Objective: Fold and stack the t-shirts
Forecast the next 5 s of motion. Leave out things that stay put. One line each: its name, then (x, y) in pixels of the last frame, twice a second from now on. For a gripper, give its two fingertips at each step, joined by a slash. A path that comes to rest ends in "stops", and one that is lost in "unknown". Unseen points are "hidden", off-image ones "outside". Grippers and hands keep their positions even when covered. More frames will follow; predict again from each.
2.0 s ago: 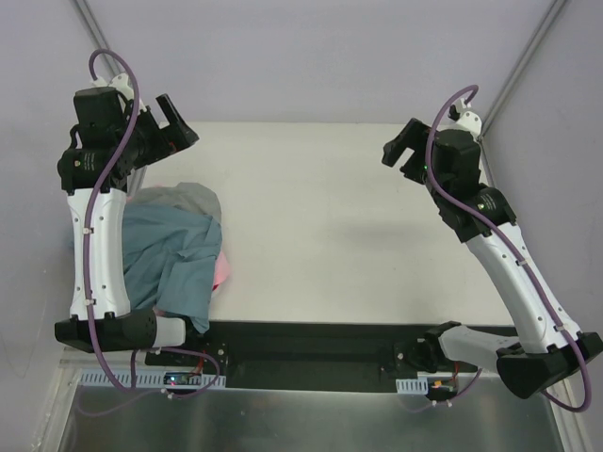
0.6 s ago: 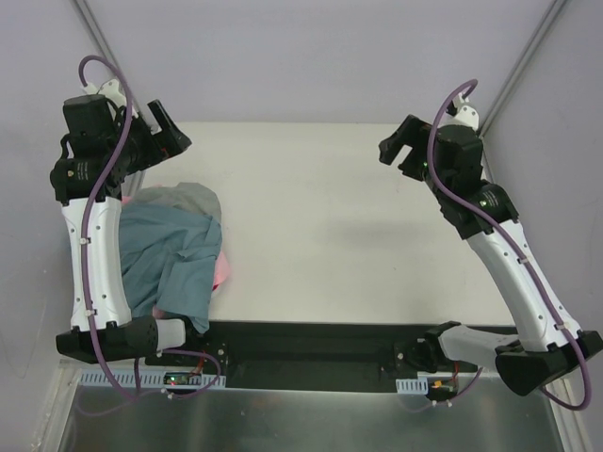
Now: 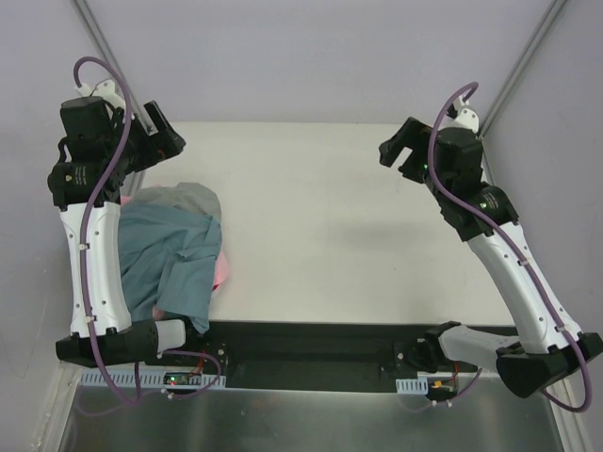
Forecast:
blue t-shirt: (158, 258) (158, 258) (158, 258) (158, 257) (157, 255) (156, 252) (140, 220) (132, 194) (135, 178) (186, 135) (263, 159)
robot's left gripper: (148, 154)/(183, 139) (114, 227)/(147, 200) (113, 230)/(143, 203) (127, 229)/(152, 206) (136, 233)/(153, 217) (138, 219)/(139, 218) (94, 161)/(95, 159) (90, 113)/(92, 112) (85, 104)/(86, 103) (145, 38)/(147, 37) (305, 149)/(306, 149)
robot's right gripper: (382, 146)/(414, 159) (357, 162)/(387, 174) (356, 157)/(386, 168) (361, 158)/(391, 170) (368, 159)/(400, 169) (372, 161)/(405, 171) (369, 149)/(402, 159) (368, 149)/(399, 160) (367, 151)/(399, 162) (380, 153)/(414, 164) (439, 172)/(475, 190)

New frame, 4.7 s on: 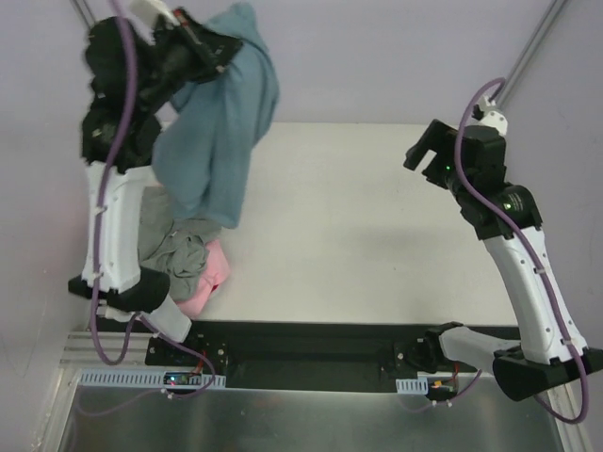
blue t-shirt: (215, 122) (288, 178) (323, 205) (323, 205) (323, 205) (323, 205) (323, 205) (323, 205) (323, 205) (329, 201) (335, 198)
robot's left gripper: (239, 40)/(240, 40) (297, 185)/(298, 184) (303, 190)/(304, 190) (262, 168)/(295, 163) (251, 195)/(282, 186) (240, 224)/(267, 212) (228, 231)/(253, 216) (232, 219)/(258, 206) (258, 196)/(286, 186) (277, 199)/(306, 193) (310, 198)/(311, 198)
robot's right gripper: (410, 152)/(444, 168) (423, 179)/(459, 194) (393, 181)/(426, 192) (368, 170)/(398, 179) (357, 176)/(387, 183) (351, 183)/(380, 193) (329, 181)/(356, 193) (319, 172)/(340, 182) (320, 183)/(330, 187) (331, 158)/(331, 158) (342, 139)/(342, 139)

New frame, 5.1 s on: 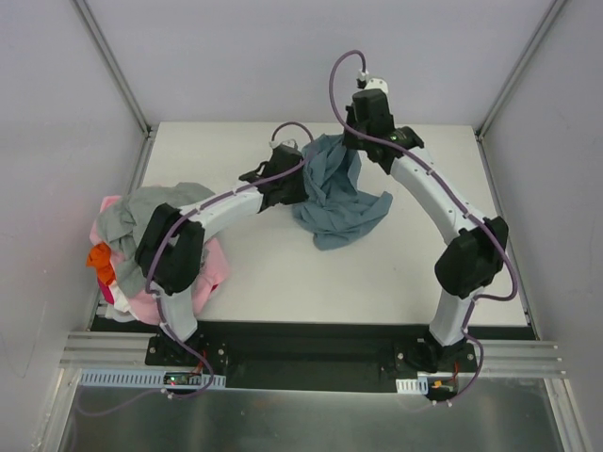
blue t-shirt: (337, 197) (290, 149) (308, 164) (322, 207) (340, 209) (348, 209) (347, 209) (345, 210) (342, 210) (340, 211) (335, 208)
robot's left gripper: (306, 196)/(307, 196) (258, 104)/(259, 104) (271, 107)/(272, 107) (294, 183)/(296, 182) (263, 200)/(291, 194) (280, 249)/(301, 243) (292, 256)/(306, 250) (291, 253)/(292, 253) (275, 255)/(276, 254) (270, 249)/(270, 248) (260, 210)/(261, 210)
robot's right gripper: (348, 135)/(348, 135) (393, 76)/(394, 76) (410, 99)/(410, 99) (406, 192)/(406, 192) (441, 166)/(442, 167) (435, 190)/(438, 192) (400, 190)/(433, 201) (360, 252)/(384, 256) (349, 252)/(363, 254) (355, 252)/(370, 252) (369, 203)/(370, 203)

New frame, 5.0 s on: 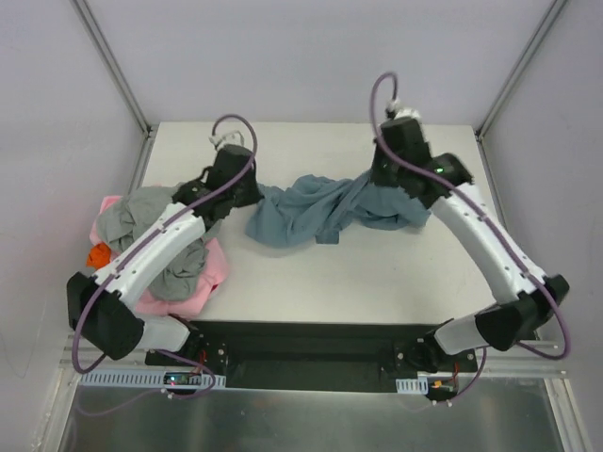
blue t-shirt: (334, 208) (332, 144) (328, 210) (326, 225) (327, 209) (336, 147) (335, 159) (328, 223) stops
robot's left gripper: (257, 192)/(258, 192) (188, 45)/(189, 44) (232, 140)/(233, 140) (266, 199)/(267, 199) (272, 139)/(273, 138) (203, 28)/(203, 28) (201, 46)/(202, 45) (247, 164)/(248, 163) (263, 186)/(264, 186) (255, 227)/(256, 227) (255, 190)/(255, 189)
robot's right gripper: (375, 174)/(375, 174) (492, 45)/(492, 45) (437, 149)/(437, 149) (422, 217)/(422, 217) (430, 168)/(431, 168) (501, 95)/(502, 95) (507, 112)/(508, 112) (446, 209)/(447, 209) (421, 213)/(422, 213) (413, 236)/(413, 236) (424, 197)/(424, 197)

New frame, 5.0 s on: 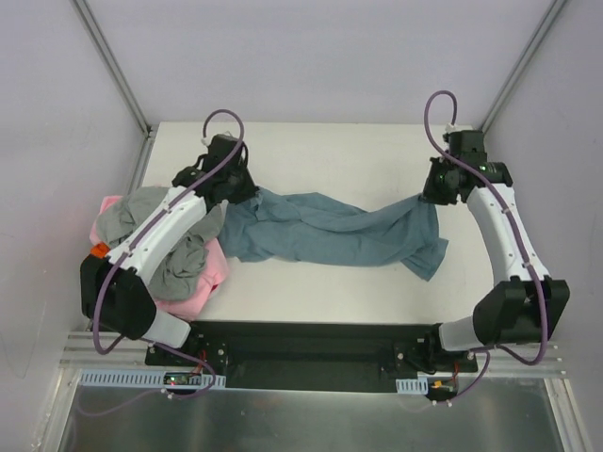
blue t-shirt: (330, 229) (339, 191) (331, 219) (331, 220) (331, 220) (331, 220) (330, 219) (328, 194) (327, 140) (335, 105) (332, 127)
robot's left gripper: (256, 193)/(257, 193) (232, 111)/(232, 110) (237, 207)/(237, 207) (235, 217)/(235, 216) (235, 217)/(235, 216) (235, 217)/(235, 216) (234, 215)/(235, 215) (229, 144)/(230, 144) (196, 3)/(196, 3) outside outside
robot's right gripper: (423, 199)/(423, 199) (453, 142)/(454, 142) (400, 257)/(400, 257) (386, 257)/(401, 265) (387, 271)/(407, 282) (387, 266)/(400, 274) (396, 266)/(397, 266) (423, 171)/(424, 171) (475, 49)/(475, 49) (537, 26)/(537, 27) (563, 45)/(563, 46)

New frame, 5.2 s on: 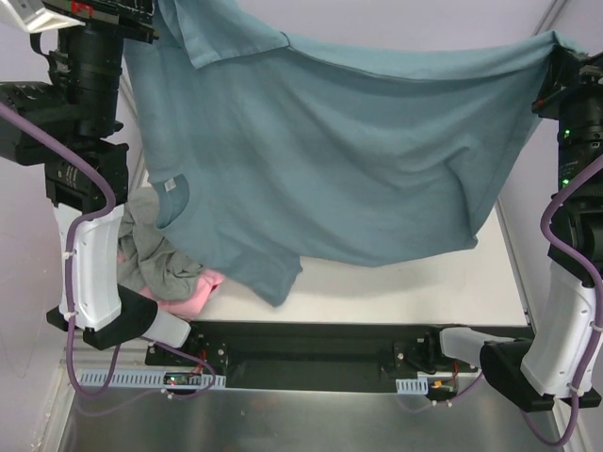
blue t-shirt: (325, 147) (329, 129) (334, 113) (337, 106) (329, 115) (328, 124) (339, 111) (344, 113) (337, 174) (337, 231) (347, 229)
robot's left gripper: outside outside outside outside outside outside outside outside outside (245, 71)/(246, 71) (274, 117)/(274, 117)
robot's right gripper: (563, 47)/(563, 47) (550, 45)/(551, 46) (535, 30)/(535, 30) (532, 25)/(533, 25) (547, 26)/(547, 26) (547, 29)/(547, 29) (540, 18)/(540, 18) (595, 66)/(596, 66) outside (498, 147)/(498, 147) (449, 167)/(449, 167)

